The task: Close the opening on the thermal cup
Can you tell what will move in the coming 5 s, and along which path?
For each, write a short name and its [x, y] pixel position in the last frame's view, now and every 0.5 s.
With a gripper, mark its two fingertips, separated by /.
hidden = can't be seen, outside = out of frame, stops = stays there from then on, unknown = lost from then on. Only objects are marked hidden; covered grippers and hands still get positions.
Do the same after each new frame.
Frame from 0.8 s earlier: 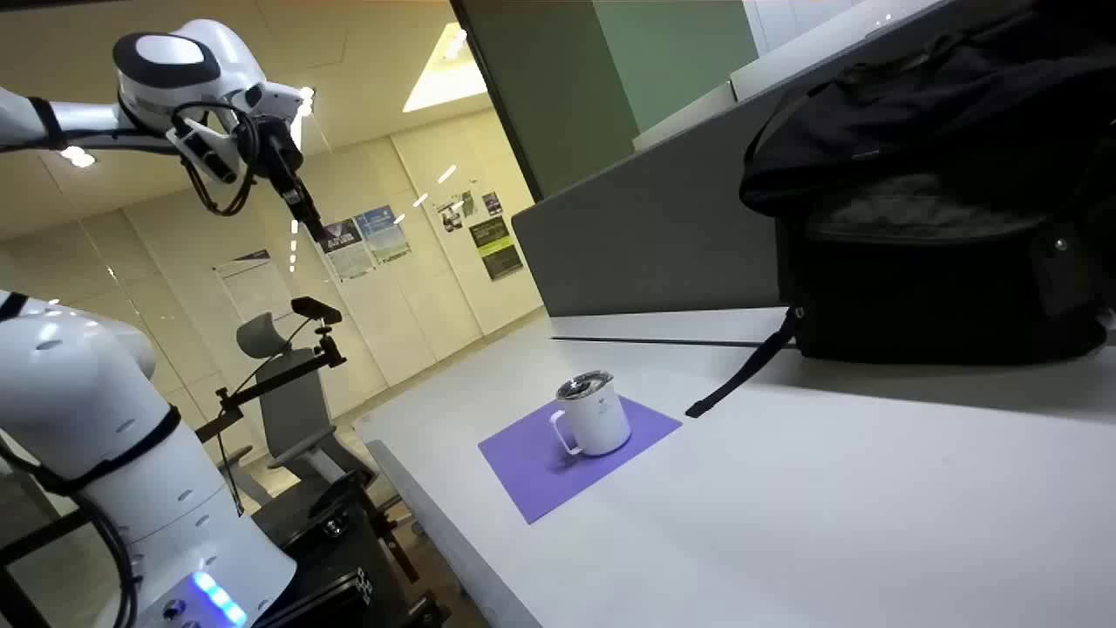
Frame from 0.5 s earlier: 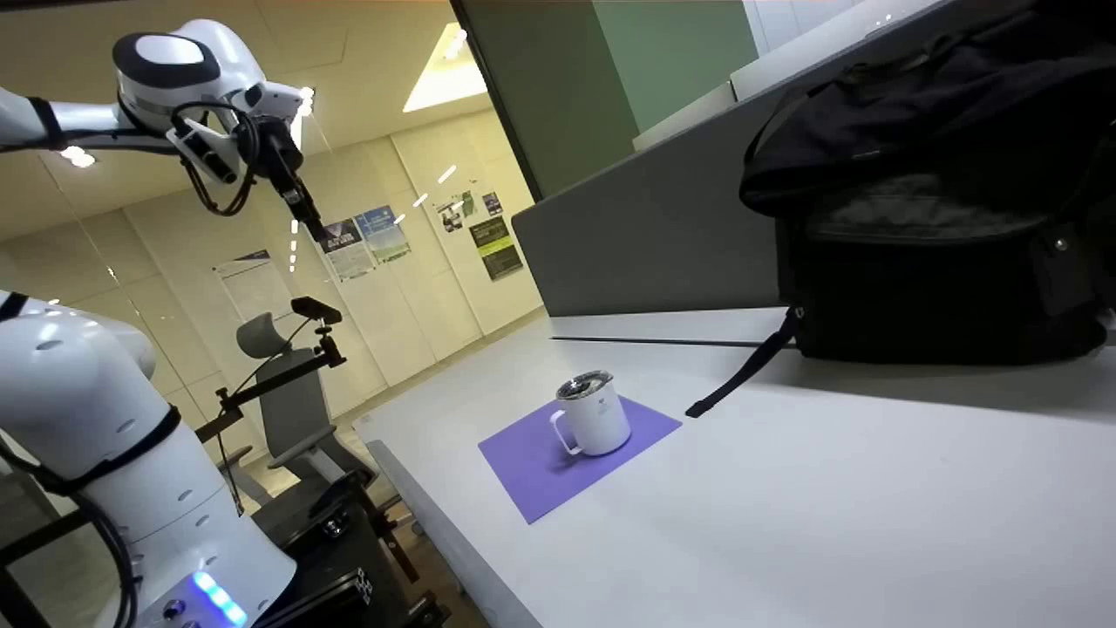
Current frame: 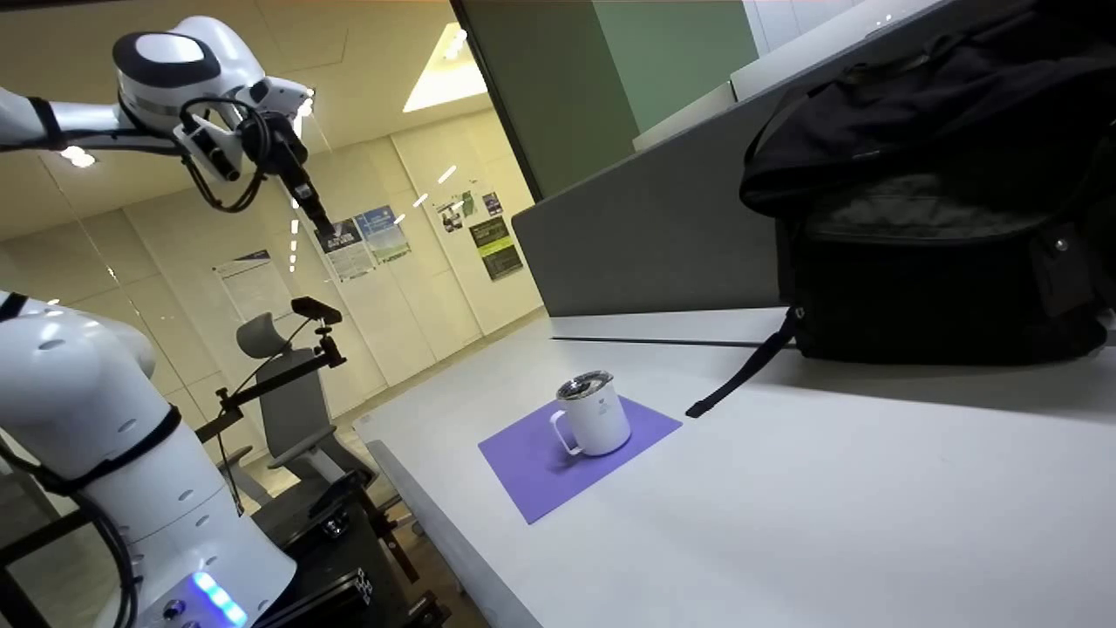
gripper: [322, 211]/[331, 232] [418, 197]/[404, 227] [482, 213]/[465, 257] [478, 209]/[461, 254] [484, 210]/[466, 255] [533, 252]/[518, 279] [546, 293]/[544, 297] [558, 321]/[557, 321] [571, 351]/[571, 352] [584, 376]/[584, 377] [584, 379]/[584, 379]

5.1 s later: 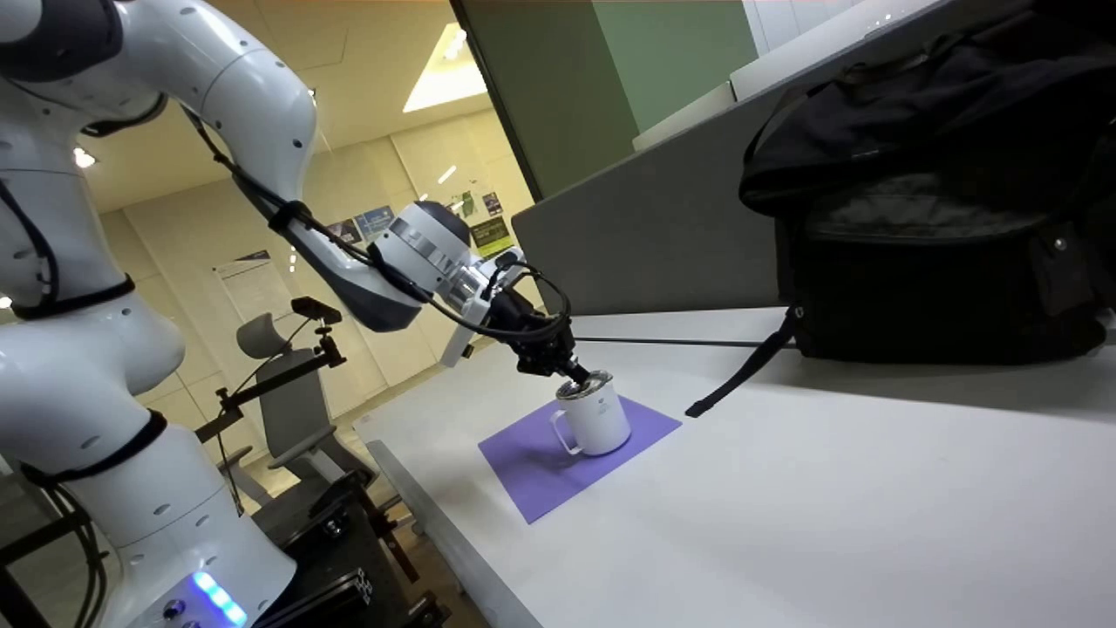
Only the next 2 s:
gripper: [585, 379]/[584, 379] [585, 383]/[585, 383] [583, 384]/[583, 384] [581, 383]/[581, 383] [584, 314]/[584, 314]

